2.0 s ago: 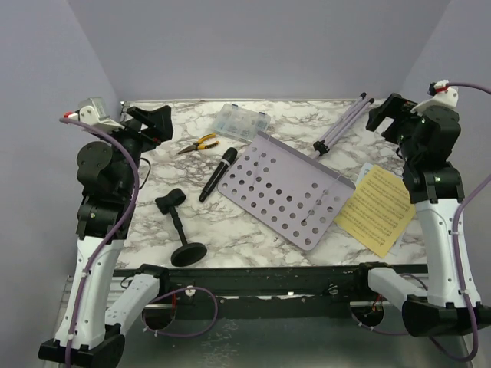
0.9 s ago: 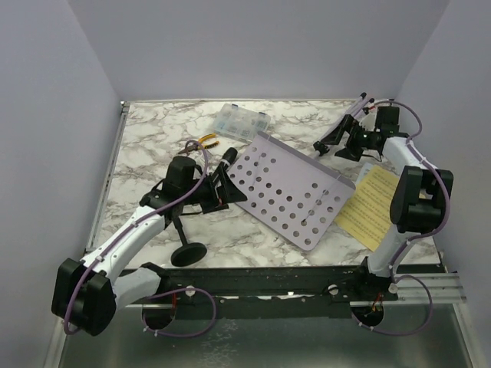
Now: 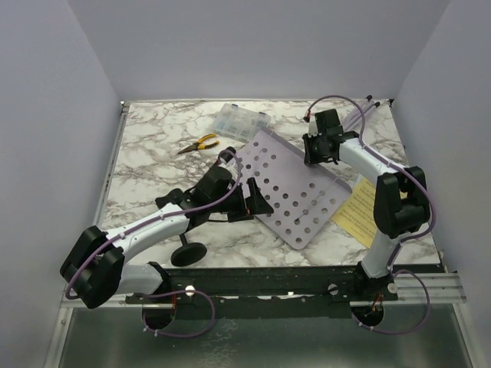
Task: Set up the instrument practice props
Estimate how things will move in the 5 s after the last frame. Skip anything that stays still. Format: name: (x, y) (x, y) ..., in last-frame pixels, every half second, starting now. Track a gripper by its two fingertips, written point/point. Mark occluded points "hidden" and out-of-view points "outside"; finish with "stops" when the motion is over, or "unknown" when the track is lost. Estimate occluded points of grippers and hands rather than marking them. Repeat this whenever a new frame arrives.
lilac perforated music stand: (294, 180) (292, 168) (283, 166) (275, 163) (269, 150) (262, 136) stops
black handheld microphone: (216, 173) (195, 154) (195, 154) (195, 154) hidden hidden hidden hidden hidden hidden hidden
robot's left gripper: (255, 216)/(273, 210) (245, 221)/(260, 205) (237, 198)/(251, 183) (222, 191)/(230, 177) (228, 175)/(233, 169) (230, 145)/(230, 145) (229, 145)/(229, 145) (229, 150)/(229, 150) (228, 152)/(228, 152) (230, 154)/(230, 154) (231, 155)/(231, 155)
robot's right gripper: (308, 162)/(311, 161) (312, 162)/(312, 162) (304, 164)/(304, 164) (296, 156)/(296, 156) (289, 144)/(289, 144) (285, 138)/(287, 139) (303, 120)/(322, 115) (317, 143)/(338, 138) (298, 165)/(308, 142) (294, 156)/(299, 135) (277, 154)/(279, 140)

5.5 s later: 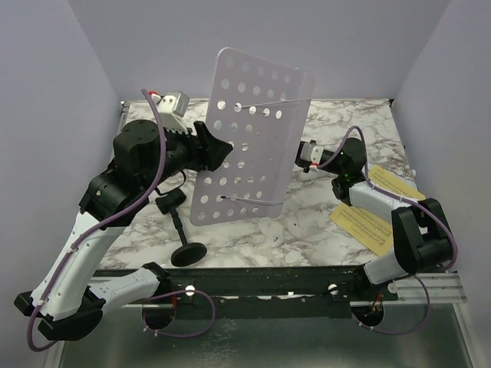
lilac perforated music stand: (261, 138) (274, 101) (317, 71) (331, 66) (334, 73) (338, 75) (335, 76) (322, 81) (289, 88) (289, 88) (297, 87)
robot's left gripper: (214, 142)/(231, 145) (145, 127)/(177, 126) (175, 161)/(203, 157) (256, 175)/(271, 179) (285, 169)/(293, 173) (284, 168)/(295, 173) (281, 172)/(291, 176) (286, 173)/(289, 174) stops
robot's right gripper: (277, 148)/(278, 144) (287, 125)/(291, 121) (310, 97)/(315, 95) (307, 101)/(313, 101) (306, 116)/(311, 117) (312, 117)/(317, 118) (309, 118)/(314, 118) (304, 116)/(309, 115) (288, 116)/(294, 113) (292, 125)/(297, 121) (293, 119)/(298, 116)

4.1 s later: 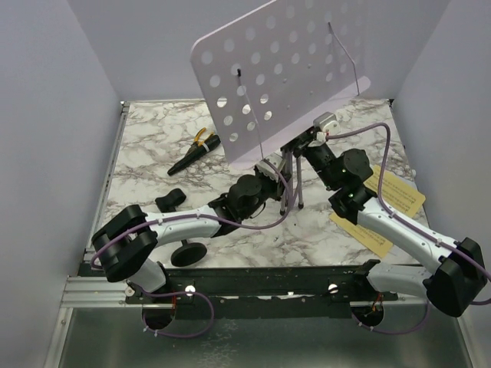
lilac perforated music stand: (282, 90) (291, 88) (299, 86) (314, 87) (324, 87) (331, 83) (347, 79) (349, 77) (352, 74) (355, 70) (335, 68)
robot's left gripper: (285, 173)/(288, 175) (289, 176)/(291, 178) (289, 175)/(291, 176) (290, 176)/(293, 178) (282, 174)/(290, 176) (251, 175)/(263, 177) (251, 182)/(274, 188) (275, 175)/(296, 181) (280, 168)/(300, 173) (281, 160)/(296, 163) (287, 161)/(291, 162)
robot's right gripper: (283, 119)/(289, 115) (294, 123)/(299, 120) (293, 118)/(299, 115) (304, 120)/(310, 118) (307, 121)/(314, 119) (317, 114)/(323, 112) (320, 113)/(325, 112) (320, 113)/(326, 112) (320, 112)/(326, 111) (321, 109)/(327, 108) (315, 105)/(321, 104)

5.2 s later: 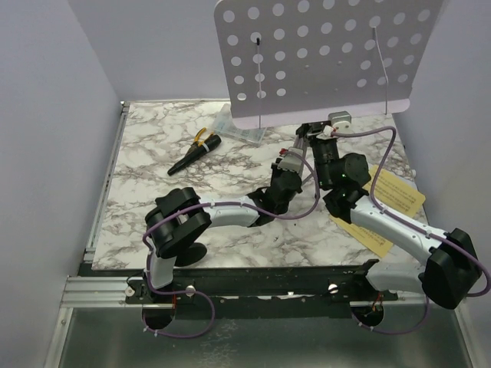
lilac perforated music stand: (321, 69) (305, 66) (298, 66) (315, 68) (331, 69) (338, 66) (323, 68) (308, 75) (294, 82) (283, 86) (283, 92)
robot's left gripper: (283, 166)/(287, 167) (277, 168)/(281, 169) (281, 171)/(285, 172) (283, 175)/(287, 177) (274, 176)/(289, 183) (277, 154)/(295, 160) (269, 166)/(284, 171) (269, 175)/(273, 176) (261, 181)/(268, 182) (249, 180)/(269, 180) (227, 163)/(249, 162)
robot's right gripper: (309, 104)/(315, 103) (301, 100)/(306, 98) (296, 97)/(302, 95) (305, 106)/(310, 105) (311, 99)/(316, 98) (311, 99)/(316, 98) (306, 90)/(312, 89) (296, 92)/(302, 90) (283, 95)/(288, 93) (276, 96)/(280, 94) (275, 100)/(279, 97)

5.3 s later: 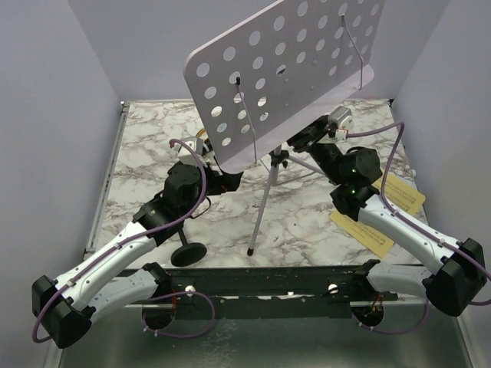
lilac perforated music stand: (283, 100) (282, 103) (275, 94) (279, 86) (292, 81) (294, 76) (292, 74) (292, 74) (291, 73) (289, 73) (287, 72)
robot's left gripper: (219, 172)/(241, 169) (233, 180)/(253, 180) (262, 188)/(274, 188) (264, 182)/(269, 182) (274, 185)/(278, 185) (278, 185)/(281, 185) (277, 184)/(281, 184) stops
robot's right gripper: (277, 112)/(281, 108) (275, 118)/(279, 114) (273, 113)/(277, 110) (267, 96)/(271, 93) (282, 97)/(287, 95) (288, 130)/(311, 121) (289, 160)/(308, 157) (286, 155)/(294, 155) (295, 155)/(296, 155) (294, 167)/(298, 172) (286, 169)/(301, 153)

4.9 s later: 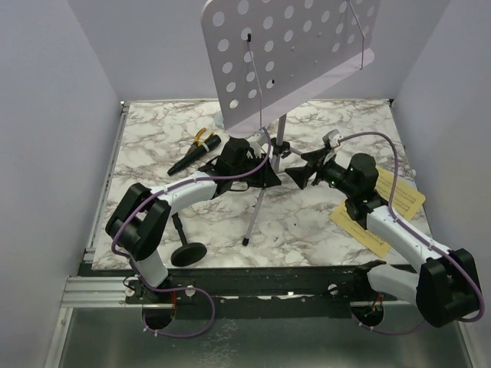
lilac perforated music stand: (287, 72) (287, 72) (286, 72) (285, 71) (283, 70) (276, 69) stops
robot's right gripper: (287, 168)/(302, 155) (282, 170)/(292, 152) (281, 160)/(288, 150) (284, 151)/(285, 151) (277, 151)/(277, 152) (290, 138)/(287, 159) (278, 167)/(295, 152) (274, 163)/(285, 144) (274, 154)/(278, 148) (278, 145)/(279, 145) (277, 147)/(276, 152)

